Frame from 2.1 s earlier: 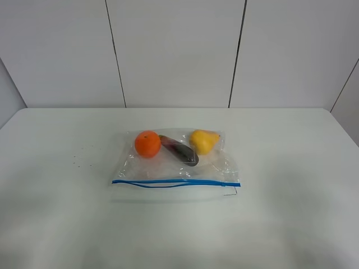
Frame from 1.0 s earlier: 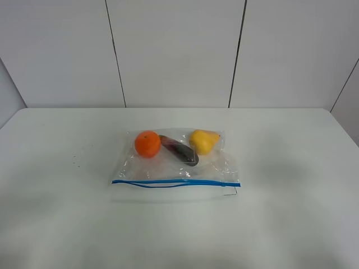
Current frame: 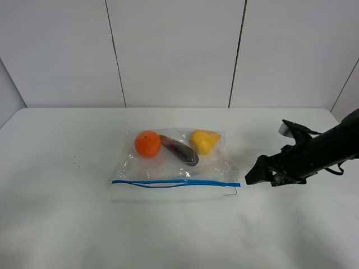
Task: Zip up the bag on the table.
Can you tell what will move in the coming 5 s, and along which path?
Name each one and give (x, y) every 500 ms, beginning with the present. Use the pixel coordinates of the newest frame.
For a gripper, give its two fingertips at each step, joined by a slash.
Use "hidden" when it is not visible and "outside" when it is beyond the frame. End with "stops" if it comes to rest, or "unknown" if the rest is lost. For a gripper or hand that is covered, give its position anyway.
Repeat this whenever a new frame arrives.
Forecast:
clear zip bag with blue zipper, containing produce: (176, 159) (176, 159) (176, 159) (176, 159) (176, 159) (176, 159) (176, 159) (173, 155) (165, 144) (161, 138) (161, 138)
right gripper: (247, 183)/(273, 186) (239, 180)/(260, 184) (232, 178)/(247, 183) (226, 176)/(237, 182) (227, 177)/(236, 182) (226, 177)/(233, 181) (223, 176)/(228, 180) (219, 169)/(221, 172) (205, 149)/(206, 153) (196, 138)/(197, 142) (196, 138)/(197, 142)

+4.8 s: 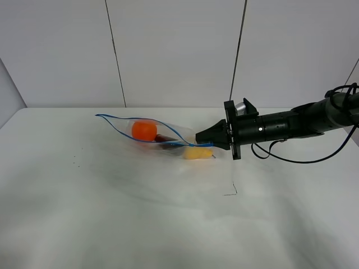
left gripper: outside outside (23, 135)/(6, 104) (88, 129)/(72, 104) (144, 130)/(130, 108) (186, 141)/(176, 117) (191, 148)/(183, 128) (191, 146)/(185, 130) (192, 142)/(189, 130) (192, 141)/(189, 134) (191, 140)/(190, 137)

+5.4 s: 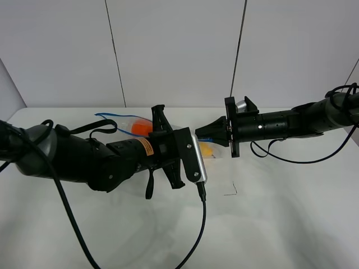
left gripper: (191, 140)/(190, 137) (189, 139)/(189, 136) (183, 135)/(183, 133) (158, 124)/(157, 122) (130, 114)/(129, 112) (105, 110)/(104, 108) (100, 111)/(98, 108) (94, 115)/(91, 108) (89, 120)/(82, 106) (88, 113)/(78, 101) (84, 103)/(74, 92)

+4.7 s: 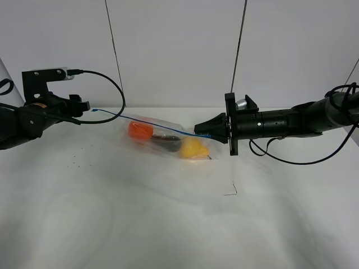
clear zip bag with blue zipper, containing produce: (161, 137) (161, 137) (161, 137) (161, 137) (161, 137) (161, 137) (161, 137) (161, 137) (161, 137) (161, 138) (158, 147)
left gripper: (89, 106)/(77, 98) (81, 100)/(71, 88) (68, 117)/(44, 113) (51, 139)/(16, 140) (24, 195)/(1, 196) outside outside outside outside outside outside
right gripper: (195, 128)/(196, 132) (195, 128)/(196, 132) (195, 128)/(196, 132) (195, 128)/(196, 132) (195, 128)/(196, 132) (195, 128)/(196, 132) (195, 128)/(196, 132) (195, 128)/(196, 132) (195, 128)/(196, 132) (194, 129)/(196, 135) (205, 128)/(215, 136)

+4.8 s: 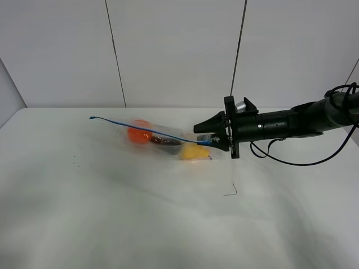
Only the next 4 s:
clear zip bag with blue zipper, containing produce: (160, 140) (155, 157) (151, 172) stops
right gripper: (194, 129)/(197, 140) (222, 126)/(240, 130) (248, 123)/(280, 122) (271, 130)/(306, 130) (305, 177)/(345, 175) (336, 247)/(358, 247) outside outside outside

